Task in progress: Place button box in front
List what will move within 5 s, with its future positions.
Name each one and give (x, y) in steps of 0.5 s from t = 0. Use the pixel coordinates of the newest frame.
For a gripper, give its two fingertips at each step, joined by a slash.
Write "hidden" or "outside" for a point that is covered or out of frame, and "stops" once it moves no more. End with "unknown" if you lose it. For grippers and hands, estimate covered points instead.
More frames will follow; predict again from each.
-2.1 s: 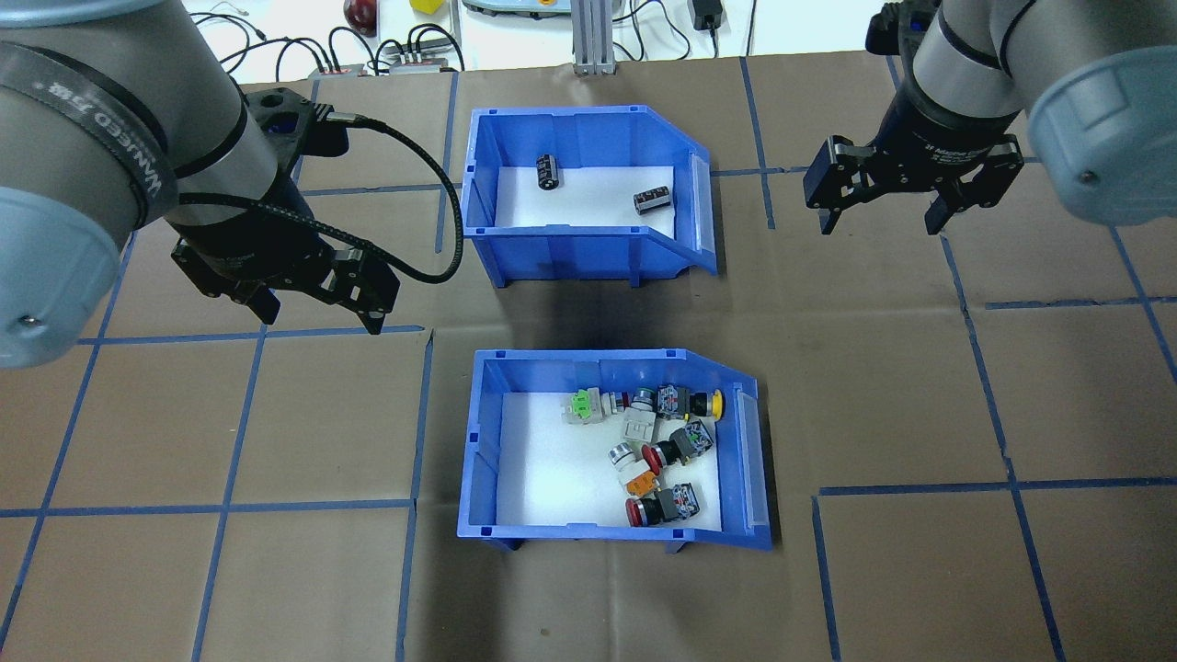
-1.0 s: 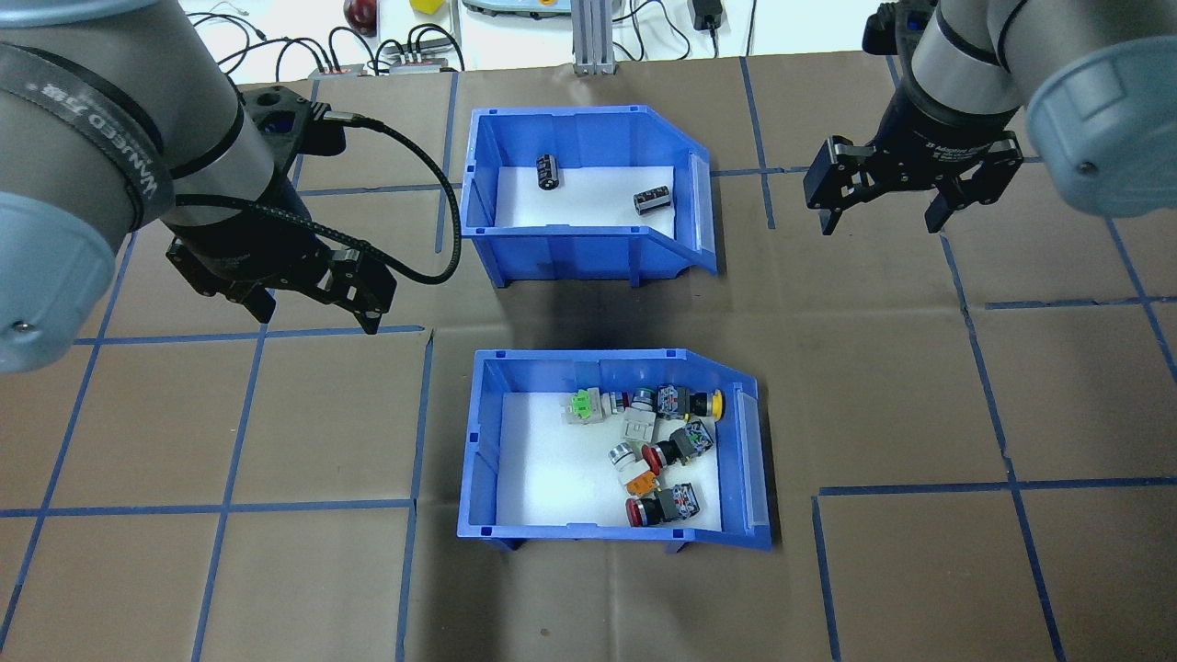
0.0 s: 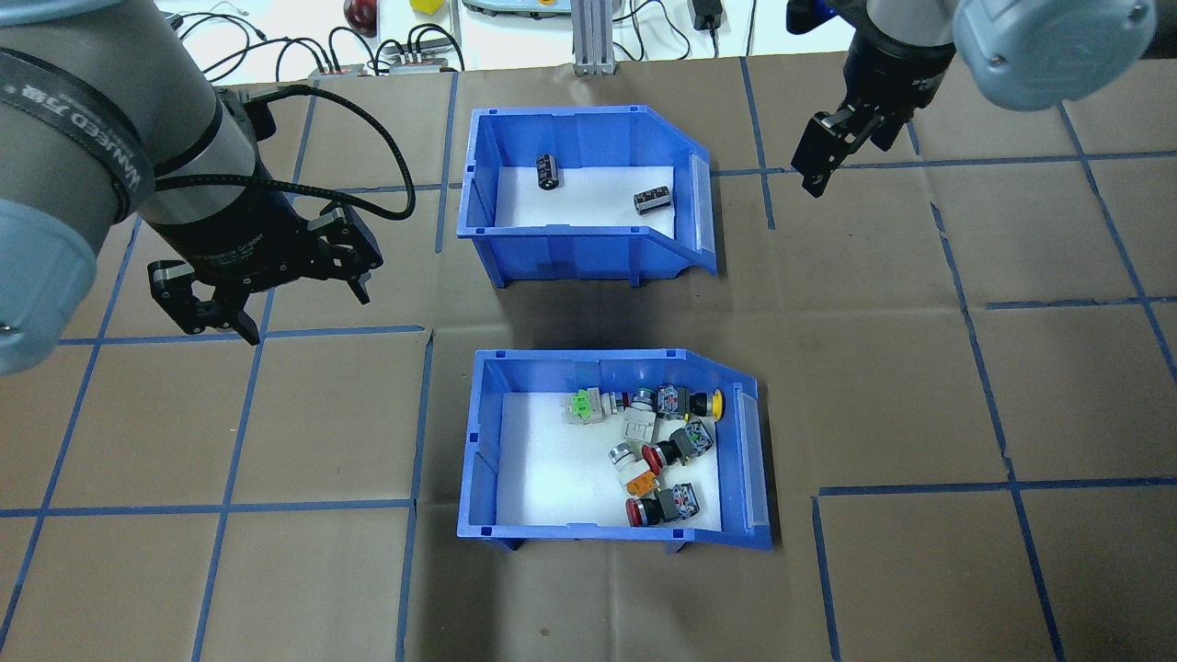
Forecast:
blue bin with push buttons: (612, 449) (612, 449) (612, 449) (612, 449) (612, 449) (612, 449) (612, 449) (612, 425) (546, 356) (506, 262) (522, 178)
blue bin with black capacitors: (587, 195) (587, 195) (587, 195) (587, 195) (587, 195) (588, 193) (595, 180) (654, 134) (759, 89) (867, 77) (944, 116)
robot's left gripper: (259, 333)/(360, 298) (324, 422)/(393, 345) (476, 537)/(505, 446) (540, 574)/(551, 484) (558, 582)/(566, 497) (565, 571)/(570, 509) (582, 539)/(582, 536) (595, 519)/(595, 518) (510, 444)/(510, 444) (462, 341)/(462, 341) (493, 233)/(493, 232)
robot's right gripper: (812, 191)/(877, 150) (727, 168)/(764, 114) (629, 187)/(645, 127) (557, 222)/(566, 162) (546, 258)/(553, 214) (551, 252)/(552, 244) (568, 226)/(569, 222) (623, 174)/(624, 171) (734, 122)/(734, 119) (856, 104)/(855, 101) (941, 160)/(940, 156)

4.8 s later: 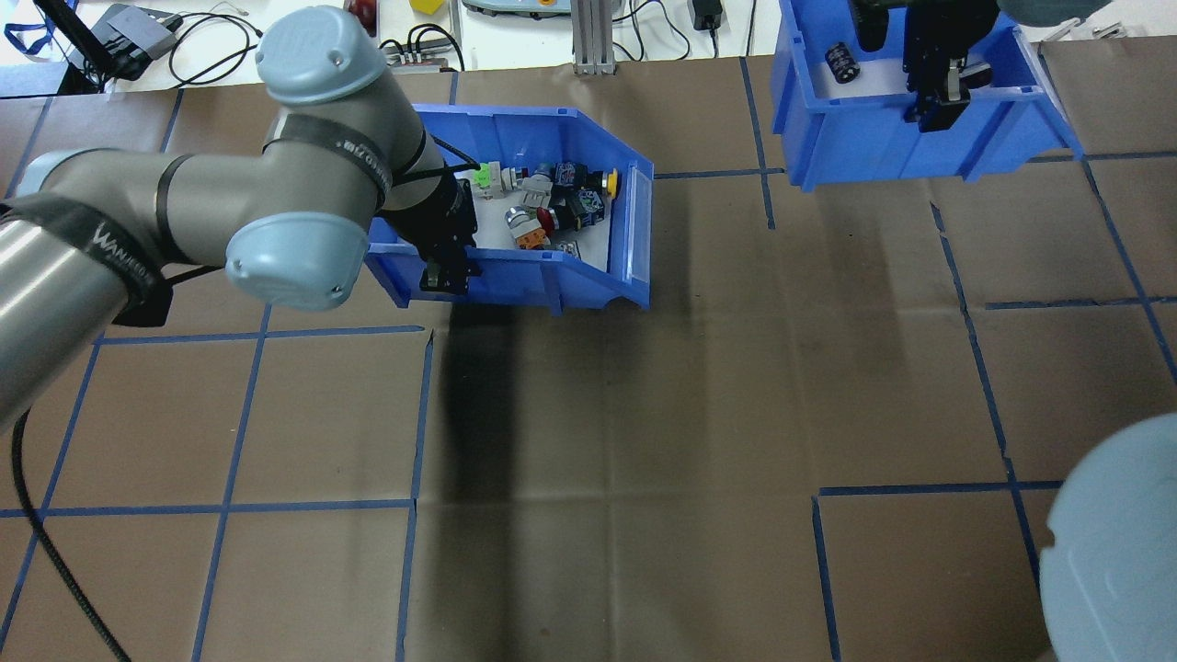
blue bin with push buttons: (504, 208) (543, 158) (589, 168) (596, 184) (601, 196) stops
blue bin with black capacitors: (921, 81) (962, 152) (962, 212) (960, 229) (956, 251) (946, 294) (909, 333) (833, 362) (731, 379) (697, 400) (685, 413)
robot's left gripper: (474, 276)/(475, 275) (521, 214)/(521, 214) (566, 227)/(567, 224) (578, 250)/(581, 230) (569, 257)/(577, 198) (489, 237)/(511, 175) (280, 245)/(356, 193) (206, 310)/(308, 290) (211, 381)/(311, 383) (240, 354)/(339, 364) (248, 352)/(347, 366)
robot's right gripper: (910, 126)/(909, 123) (968, 203)/(967, 199) (966, 271)/(964, 267) (961, 291)/(960, 287) (959, 312)/(957, 308) (954, 362)/(953, 357) (917, 409)/(916, 404) (821, 443)/(820, 437) (713, 464)/(713, 457) (678, 485)/(677, 479) (666, 526)/(662, 465)

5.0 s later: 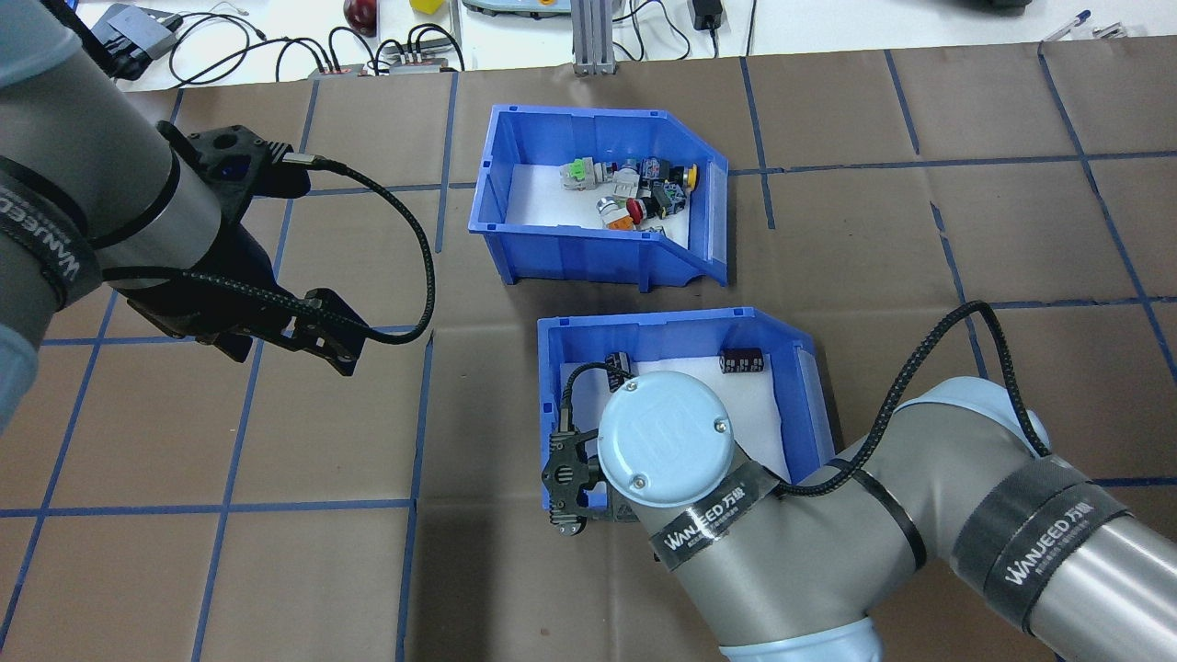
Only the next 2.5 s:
robot's left gripper: (249, 350)/(347, 363) (251, 321)/(349, 334) (252, 314)/(349, 327) (253, 303)/(350, 316) (251, 286)/(348, 298) (248, 281)/(346, 293)
robot's right gripper: (665, 530)/(662, 462) (655, 541)/(656, 454) (667, 515)/(673, 426) (725, 413)/(764, 340) (799, 316)/(875, 273) (831, 242)/(929, 229)

